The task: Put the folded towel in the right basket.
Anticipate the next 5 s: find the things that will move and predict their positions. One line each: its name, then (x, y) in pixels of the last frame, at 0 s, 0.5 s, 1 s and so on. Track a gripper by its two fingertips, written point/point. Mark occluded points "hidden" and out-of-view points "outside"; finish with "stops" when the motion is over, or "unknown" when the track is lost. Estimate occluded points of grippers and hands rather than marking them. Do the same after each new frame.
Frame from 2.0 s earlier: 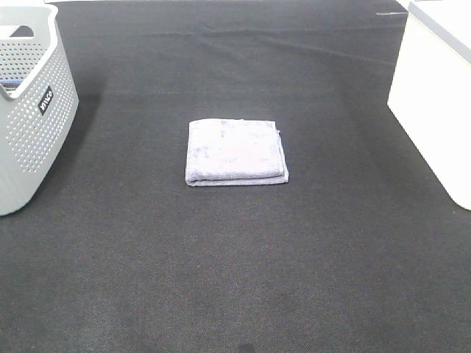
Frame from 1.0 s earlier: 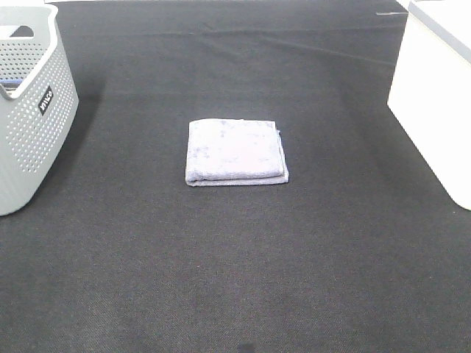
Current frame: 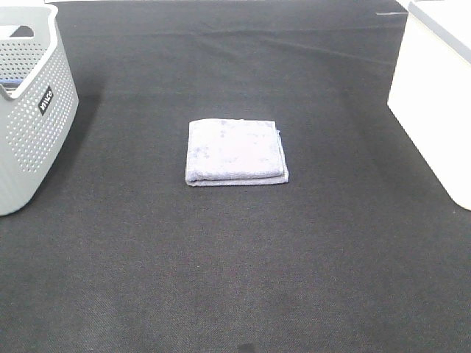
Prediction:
black robot gripper: outside outside outside outside outside outside (346, 46)/(400, 54) (303, 73)/(348, 84) (280, 107)/(319, 119) (268, 137)/(303, 149) (263, 148)/(290, 155)

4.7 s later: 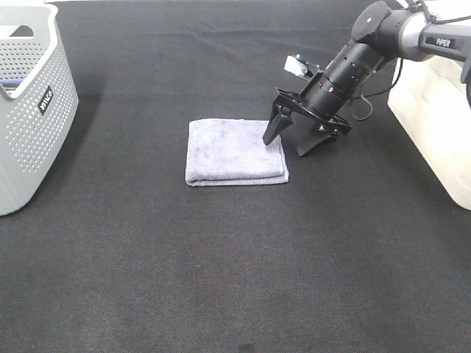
folded lavender towel: (235, 152) (235, 152) (252, 135) (292, 84) (368, 18) (467, 18) hidden hidden hidden hidden hidden
black robot gripper: (266, 144)/(300, 156) (260, 152)/(282, 153) (267, 129)/(280, 126) (280, 96)/(288, 93) outside outside outside outside outside outside outside

